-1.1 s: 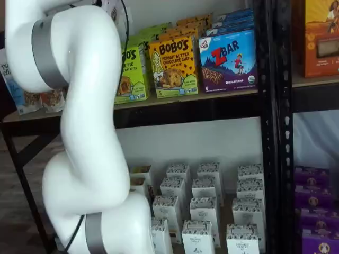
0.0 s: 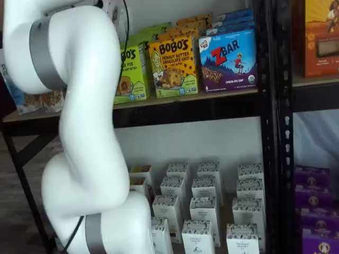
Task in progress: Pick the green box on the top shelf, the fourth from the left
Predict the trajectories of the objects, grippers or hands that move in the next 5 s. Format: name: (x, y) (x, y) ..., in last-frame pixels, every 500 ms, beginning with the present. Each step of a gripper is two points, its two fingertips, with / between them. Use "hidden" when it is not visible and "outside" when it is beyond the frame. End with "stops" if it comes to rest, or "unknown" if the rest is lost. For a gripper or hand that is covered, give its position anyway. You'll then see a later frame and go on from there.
white gripper with black fingers: (104, 68)/(111, 61) (109, 66)/(116, 59) (113, 63)/(120, 58) (118, 62)/(124, 57) (122, 61)/(128, 56) (125, 61)/(131, 56) (126, 63)/(131, 58) (125, 66)/(131, 61) stops

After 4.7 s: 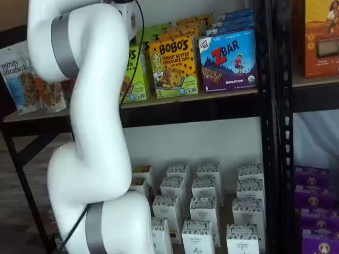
green Bobo's apple pie box: (128, 74) (128, 74) (128, 74) (127, 73) (127, 72) (126, 72) (124, 72) (121, 73) (119, 76) (118, 81) (117, 86)
white gripper with black fingers: (125, 66)/(130, 62) (125, 66)/(129, 62) (125, 66)/(129, 62) (125, 65)/(128, 62) (124, 64)/(128, 61) (123, 64)/(127, 61) (121, 63)/(125, 60) (119, 63)/(123, 60) (118, 66)/(122, 63) (118, 71)/(122, 68) (118, 76)/(122, 73)

